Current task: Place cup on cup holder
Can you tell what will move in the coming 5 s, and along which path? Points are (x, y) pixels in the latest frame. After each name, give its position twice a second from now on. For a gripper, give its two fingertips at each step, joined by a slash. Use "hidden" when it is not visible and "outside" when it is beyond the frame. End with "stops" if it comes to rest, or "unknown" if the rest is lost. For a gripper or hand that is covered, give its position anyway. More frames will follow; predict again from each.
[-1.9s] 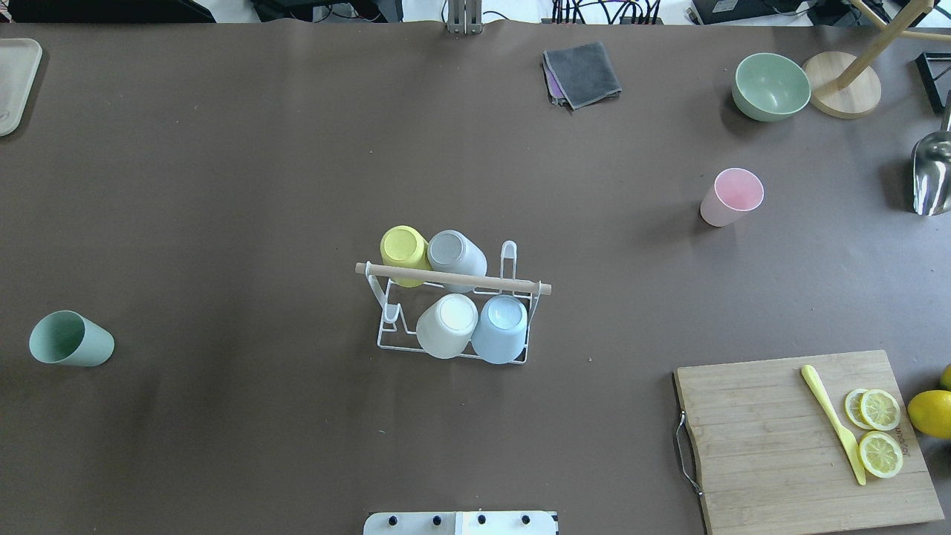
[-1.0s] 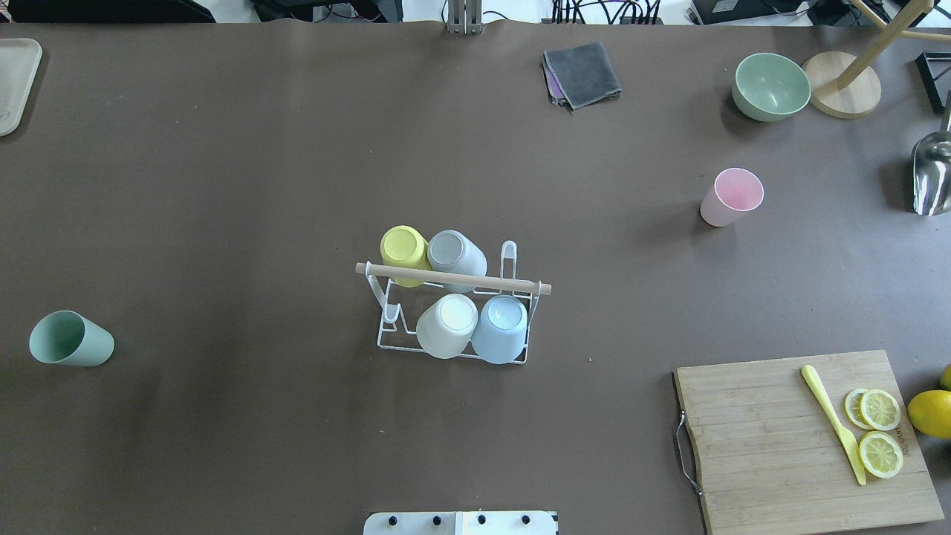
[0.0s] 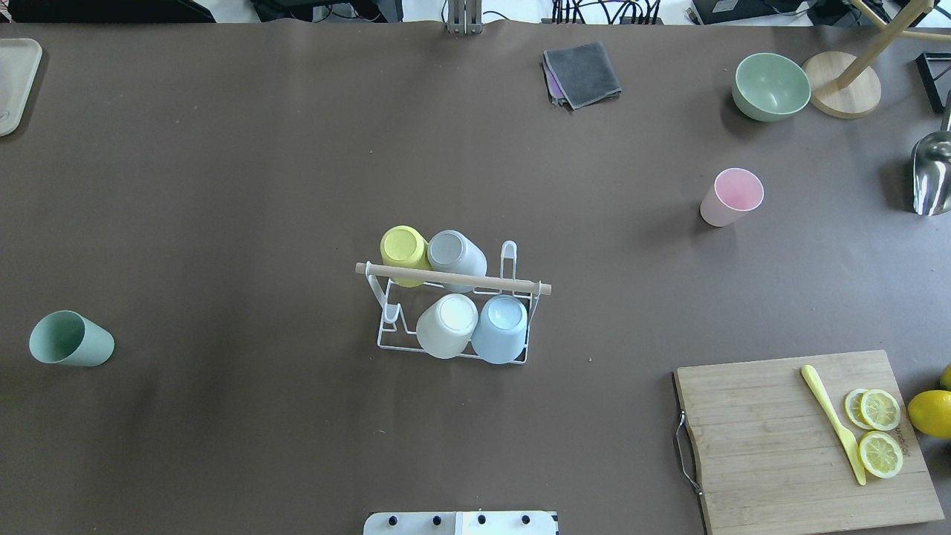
robot's left gripper: outside outside outside outside outside outside outside outside outside outside (36, 221)/(81, 256)
robot's right gripper: outside outside outside outside outside outside (947, 183)/outside (845, 155)/(899, 143) (751, 135)/(803, 126) (706, 113)/(758, 108) (677, 137)/(727, 131)

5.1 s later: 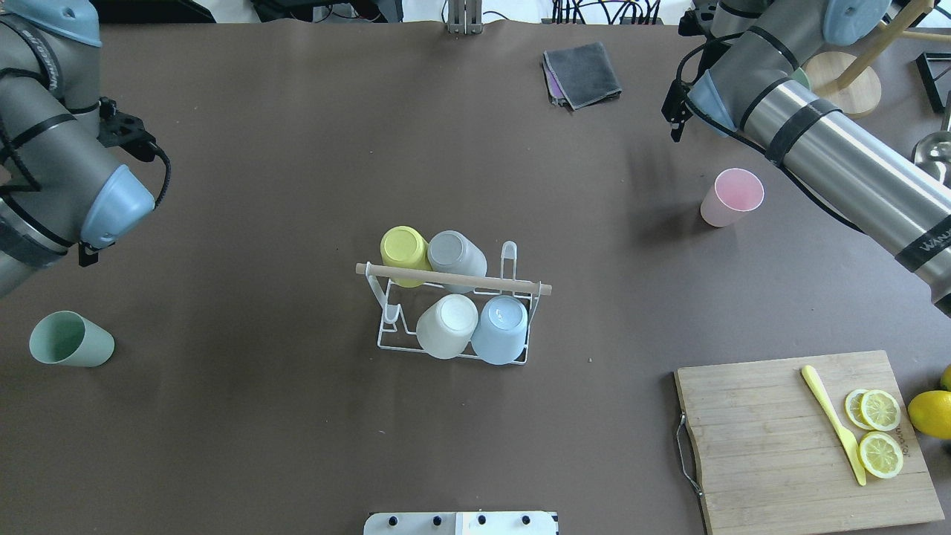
robot's left gripper: (42, 226)/(85, 261) (63, 256)/(94, 297) (70, 278)/(99, 319) (76, 295)/(104, 335) (78, 310)/(104, 352) (67, 307)/(89, 352) (61, 307)/(81, 354) (53, 305)/(72, 353) (44, 309)/(64, 358) (38, 314)/(58, 361) (39, 321)/(61, 367)
robot's right gripper: (676, 140)/(725, 134) (680, 160)/(728, 151) (686, 164)/(732, 154) (693, 180)/(739, 168) (688, 192)/(733, 181) (692, 203)/(737, 190) (691, 207)/(736, 193) (692, 212)/(737, 197) (690, 215)/(736, 200) (694, 220)/(739, 205) (705, 222)/(737, 211)

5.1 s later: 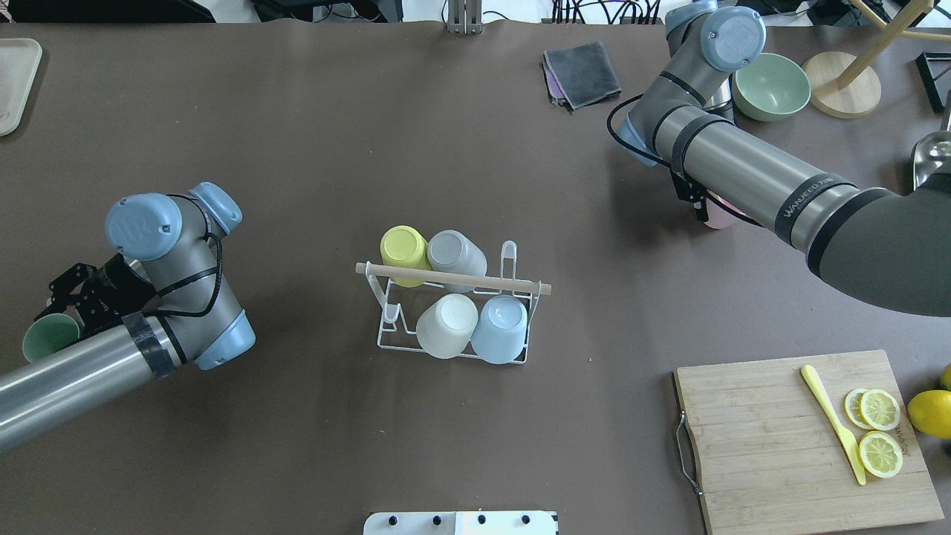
mint green cup: (64, 340) (63, 341) (53, 337) (27, 293) hidden (100, 223) (143, 214) (195, 227) (256, 267) (314, 297) (346, 285)
pink cup: (730, 199) (735, 184) (748, 126) (733, 94) (707, 89) (680, 85) (664, 71) (640, 74) (614, 91) (588, 107) (540, 140)
robot's left gripper: (39, 322)/(61, 368) (36, 332)/(55, 369) (30, 327)/(48, 359) (9, 276)/(29, 308) (43, 233)/(58, 268) (92, 210)/(111, 246) (145, 214)/(167, 249) (202, 210)/(228, 249) (261, 254)/(291, 289) (312, 283)/(345, 318) (344, 261)/(378, 296)
robot's right gripper: (705, 222)/(737, 210) (714, 198)/(747, 187) (721, 144)/(753, 133) (708, 114)/(738, 102) (671, 118)/(701, 103) (640, 94)/(672, 82) (627, 75)/(660, 63) (596, 72)/(629, 59) (573, 88)/(603, 72) (554, 103)/(581, 84) (498, 139)/(526, 119)

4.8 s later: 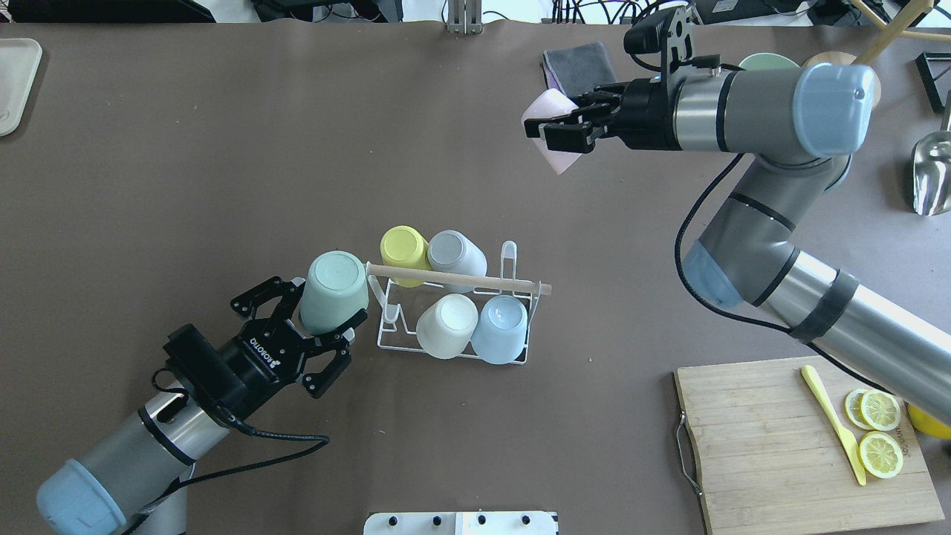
mint green cup: (334, 294) (361, 274) (373, 280) (383, 290) (381, 295) (378, 301) (376, 304) (378, 305) (383, 313) (387, 322) (389, 327)
pink cup: (560, 131) (514, 151) (505, 169) (499, 187) (494, 200) (489, 213) (489, 224) (498, 228) (500, 229) (503, 231) (505, 238)
robot's left gripper: (331, 274)/(365, 310) (357, 254)/(392, 287) (375, 259)/(410, 292) (380, 267)/(414, 301) (381, 290)/(414, 325) (376, 290)/(408, 324) (371, 283)/(404, 316) (373, 284)/(406, 316) (361, 281)/(405, 325) (353, 273)/(400, 318) (317, 258)/(368, 308)
robot's right gripper: (524, 126)/(551, 107) (479, 146)/(505, 124) (475, 168)/(498, 144) (470, 182)/(493, 158) (453, 195)/(475, 171) (455, 214)/(474, 188) (459, 220)/(478, 194) (472, 227)/(489, 199) (473, 227)/(489, 199) (476, 229)/(492, 201) (486, 237)/(507, 199)

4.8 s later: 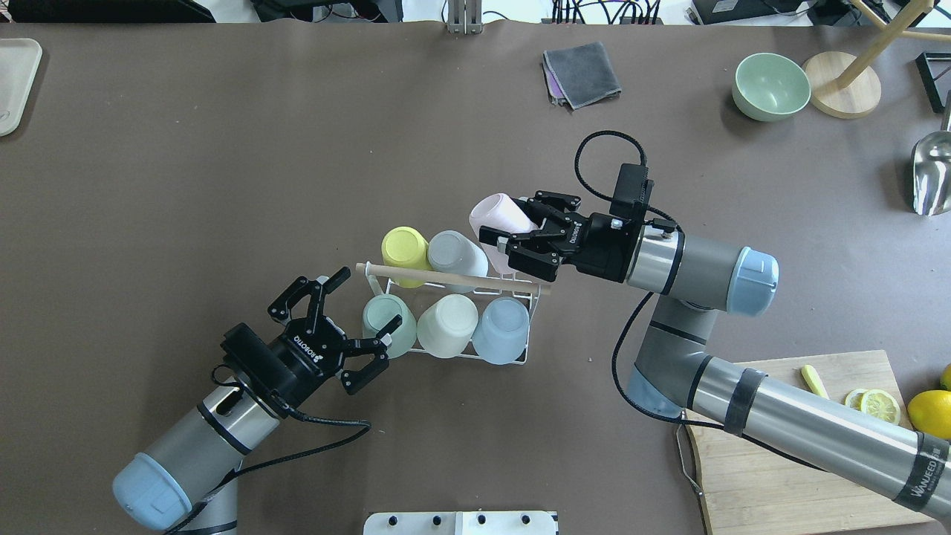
pink cup: (504, 232) (507, 247) (510, 260) stops
robot's left gripper: (339, 265)/(388, 311) (298, 243)/(349, 292) (204, 191)/(254, 228) (13, 172)/(73, 188) outside outside outside outside stops
robot's right gripper: (482, 233)/(499, 203) (490, 232)/(511, 193) (525, 158)/(551, 124) (572, 85)/(610, 62) (611, 82)/(658, 67) (649, 120)/(699, 109) (707, 144)/(764, 127) (851, 148)/(916, 122) outside outside outside

